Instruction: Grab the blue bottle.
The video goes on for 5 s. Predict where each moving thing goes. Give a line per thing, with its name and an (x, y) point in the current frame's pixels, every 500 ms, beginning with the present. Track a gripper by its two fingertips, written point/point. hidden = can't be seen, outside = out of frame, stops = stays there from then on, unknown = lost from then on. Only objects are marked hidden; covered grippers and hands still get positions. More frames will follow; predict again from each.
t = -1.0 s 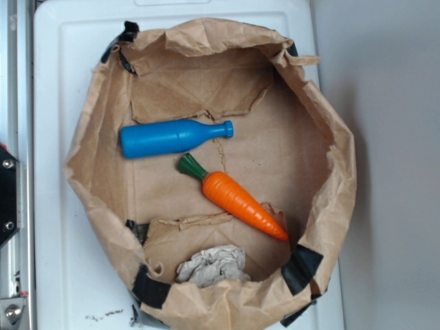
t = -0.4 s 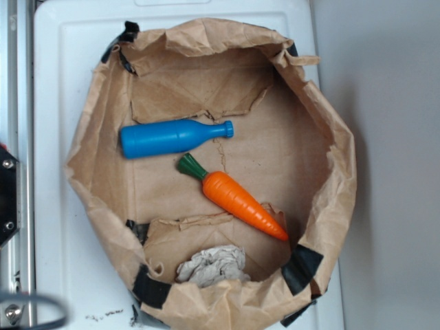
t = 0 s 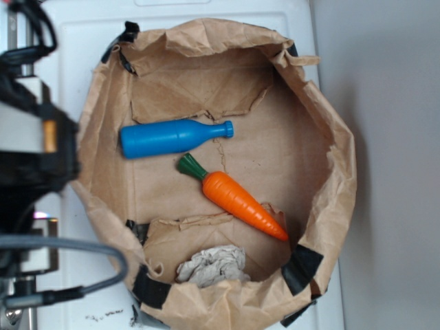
blue plastic bottle: (172, 138) (172, 138) (172, 138) (172, 138) (172, 138) (172, 138) (172, 138) (172, 138) (172, 138) (172, 138) (174, 147)
robot's right gripper: (29, 133)/(38, 243) (29, 129)/(37, 223) (28, 128)/(37, 222) (90, 137)/(106, 220) (160, 127)/(177, 200) (218, 88)/(236, 155) (223, 84)/(239, 152) (223, 84)/(239, 152) (201, 95)/(213, 161) (169, 109)/(177, 174) (155, 138)/(165, 199)

